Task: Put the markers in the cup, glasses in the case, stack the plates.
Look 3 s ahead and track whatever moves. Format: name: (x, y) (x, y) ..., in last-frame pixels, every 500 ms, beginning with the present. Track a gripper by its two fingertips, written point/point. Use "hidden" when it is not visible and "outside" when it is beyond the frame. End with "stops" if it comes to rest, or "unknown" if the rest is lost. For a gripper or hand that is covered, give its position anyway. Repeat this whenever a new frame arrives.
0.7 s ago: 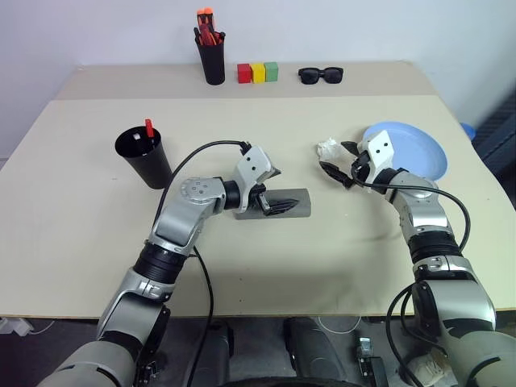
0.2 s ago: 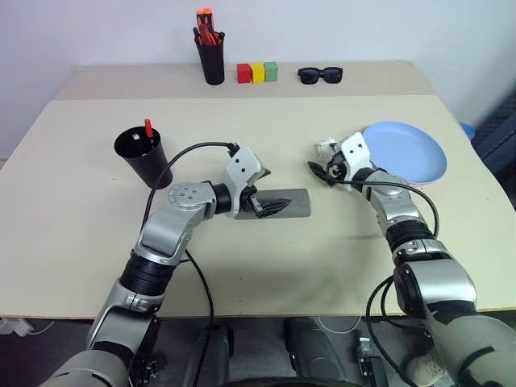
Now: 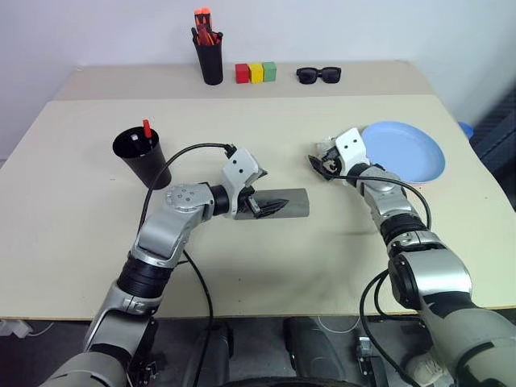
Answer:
crumpled white paper ball: (329, 150) (331, 148) (385, 101) (409, 135) (390, 149) (396, 151) (397, 152)
left gripper: (268, 173)/(289, 200) (265, 173)/(286, 201) (272, 170)/(293, 198) (275, 173)/(295, 200) (274, 168)/(294, 198) (228, 186)/(246, 219) (181, 226)/(204, 256)
right gripper: (308, 155)/(332, 139) (324, 150)/(335, 143) (377, 105)/(389, 100) (401, 139)/(412, 134) (383, 143)/(422, 130) (370, 200)/(402, 179) (387, 251)/(418, 228)

